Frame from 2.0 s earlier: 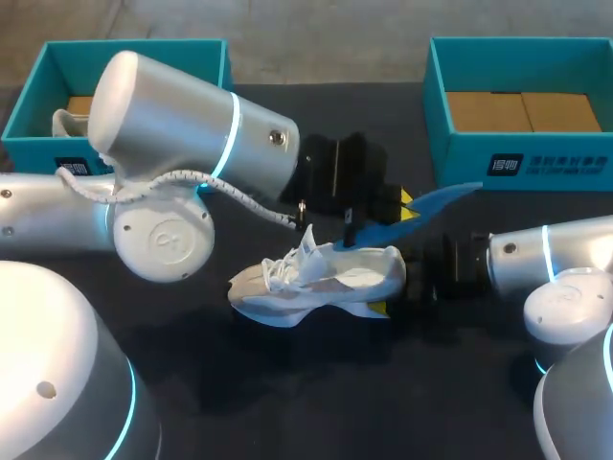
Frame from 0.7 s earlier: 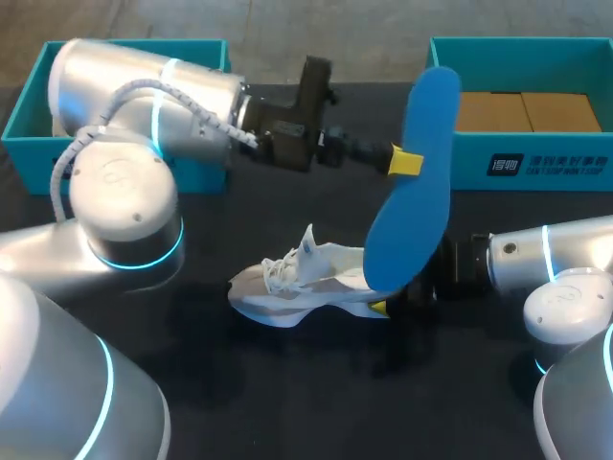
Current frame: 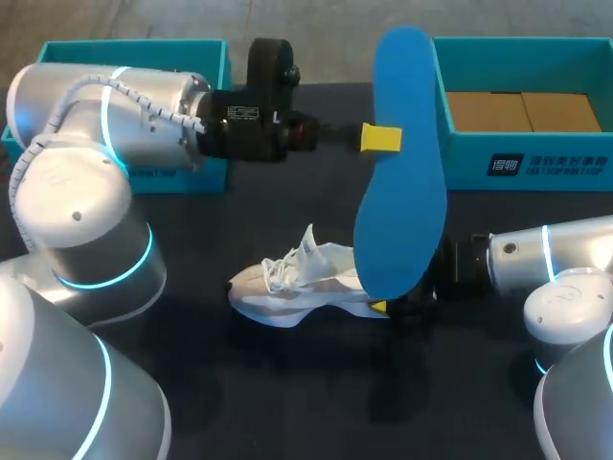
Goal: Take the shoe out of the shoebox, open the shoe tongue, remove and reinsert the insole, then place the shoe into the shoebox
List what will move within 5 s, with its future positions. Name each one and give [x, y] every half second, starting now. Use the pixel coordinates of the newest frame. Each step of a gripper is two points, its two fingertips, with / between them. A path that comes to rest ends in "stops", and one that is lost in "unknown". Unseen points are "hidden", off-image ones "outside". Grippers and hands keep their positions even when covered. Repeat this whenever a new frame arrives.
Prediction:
blue and black insole: [402, 171] [395, 169] [398, 164] [378, 153] [366, 147] stops
robot's left gripper: [401, 138]/[401, 138] [394, 139]/[394, 140] [396, 128]/[395, 128] [377, 115]/[376, 115] [363, 109]/[363, 109] stops
robot's right gripper: [369, 304]/[373, 267] [369, 304]/[373, 267] [369, 304]/[373, 267] [369, 304]/[373, 267] [369, 304]/[373, 267] [369, 304]/[373, 267] [369, 304]/[373, 267] [379, 309]/[382, 266] [394, 288]/[397, 246] [392, 282]/[395, 238] [398, 280]/[402, 235]

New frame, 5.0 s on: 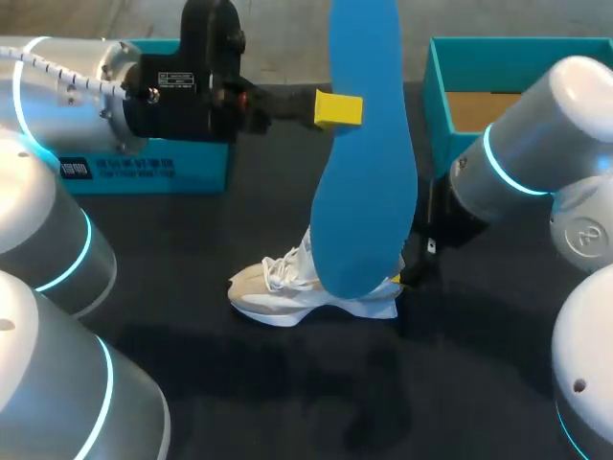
white and beige sneaker: [318, 284] [318, 284] [318, 284] [318, 284] [318, 284] [318, 284] [317, 286] [312, 282] [305, 266] [303, 253] [312, 260]
robot's right gripper: [398, 280]/[402, 235] [399, 280]/[403, 234] [397, 281]/[402, 235] [385, 271]/[388, 225] [366, 264]/[364, 220] [349, 276]/[346, 240] [351, 272]/[350, 265] [344, 267]/[344, 266] [340, 267]/[341, 265] [333, 264]/[335, 263] [338, 279]/[340, 279]

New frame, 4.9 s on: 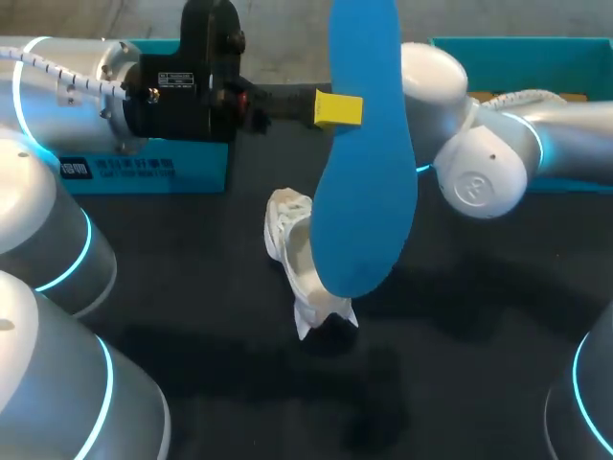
white and beige sneaker: [310, 260] [318, 258] [324, 251] stops
robot's right gripper: [337, 278]/[339, 278] [344, 279]/[346, 279] [348, 271]/[350, 271] [332, 268]/[351, 268] [320, 258]/[368, 260] [323, 257]/[371, 260] [319, 223]/[364, 236] [342, 178]/[377, 208] [372, 146]/[390, 185] [379, 124]/[383, 163] [381, 111]/[388, 150]

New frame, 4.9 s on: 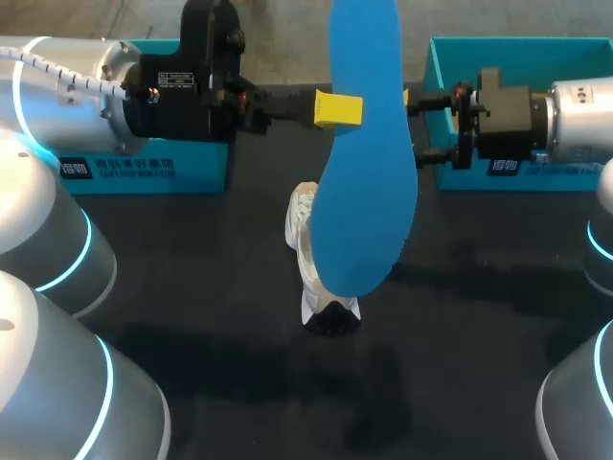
blue and black insole: [365, 146] [354, 140] [350, 125] [355, 124] [348, 140] [322, 162] [314, 155] [306, 155] [306, 169] [327, 161] [333, 160]
robot's left gripper: [363, 110]/[362, 110] [350, 134]/[350, 135] [345, 126]/[345, 129] [351, 127]/[350, 130] [344, 142]/[343, 144] [316, 161]/[315, 164] [308, 156]/[308, 159] [302, 158]/[301, 160] [299, 176]/[298, 177] [322, 169]/[321, 170] [329, 168]/[329, 169]
robot's right gripper: [381, 112]/[388, 151] [381, 111]/[388, 151] [381, 111]/[388, 151] [381, 111]/[388, 151] [381, 111]/[388, 150] [381, 111]/[388, 150] [381, 111]/[388, 150] [381, 111]/[388, 150] [379, 112]/[386, 152] [355, 122]/[362, 162] [336, 124]/[341, 150]

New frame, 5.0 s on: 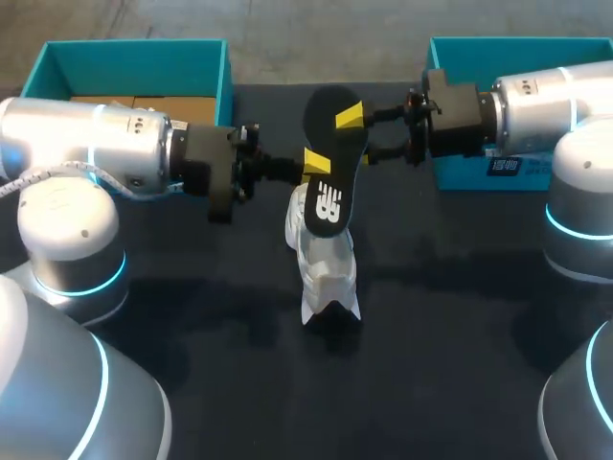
blue and black insole: [333, 160] [327, 161] [328, 169] [329, 176] [329, 183] stops
robot's left gripper: [329, 168]/[329, 169] [323, 174]/[323, 175] [323, 166]/[316, 188] [313, 145]/[285, 188] [309, 142]/[266, 182] [319, 134]/[263, 161] [332, 129]/[268, 139] [338, 126]/[272, 128] [341, 127]/[276, 128] [341, 127]/[276, 129] [348, 117]/[284, 124]
robot's right gripper: [336, 124]/[341, 150] [336, 137]/[336, 139] [337, 146]/[337, 148] [337, 153]/[338, 155] [334, 155]/[334, 157] [334, 160]/[334, 162] stops

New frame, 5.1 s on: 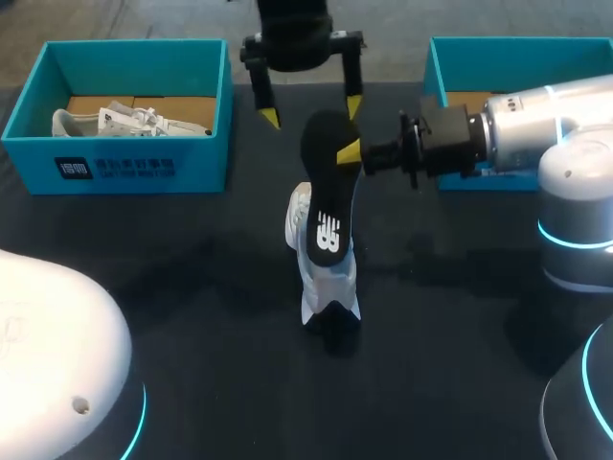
blue and black insole: [330, 186] [336, 178] [335, 175] [333, 176] [325, 166] [318, 167] [311, 168] [304, 172] stops
robot's left gripper: [345, 113]/[281, 123] [313, 121]/[256, 143] [283, 114]/[242, 150] [270, 113]/[246, 159] [268, 122]/[254, 167] [279, 121]/[274, 161] [289, 136]/[289, 155] [297, 141]/[297, 158] [297, 149]/[298, 160] [301, 155]/[302, 158] [304, 155]/[304, 158]
robot's right gripper: [338, 160]/[338, 162] [344, 152]/[344, 154] [343, 148]/[343, 150] [341, 149]/[342, 151] [332, 139]/[333, 141] [324, 138]/[324, 140] [320, 141]/[321, 143] [312, 144]/[313, 146] [308, 145]/[308, 147] [306, 147]/[307, 149] [317, 140]/[320, 160]

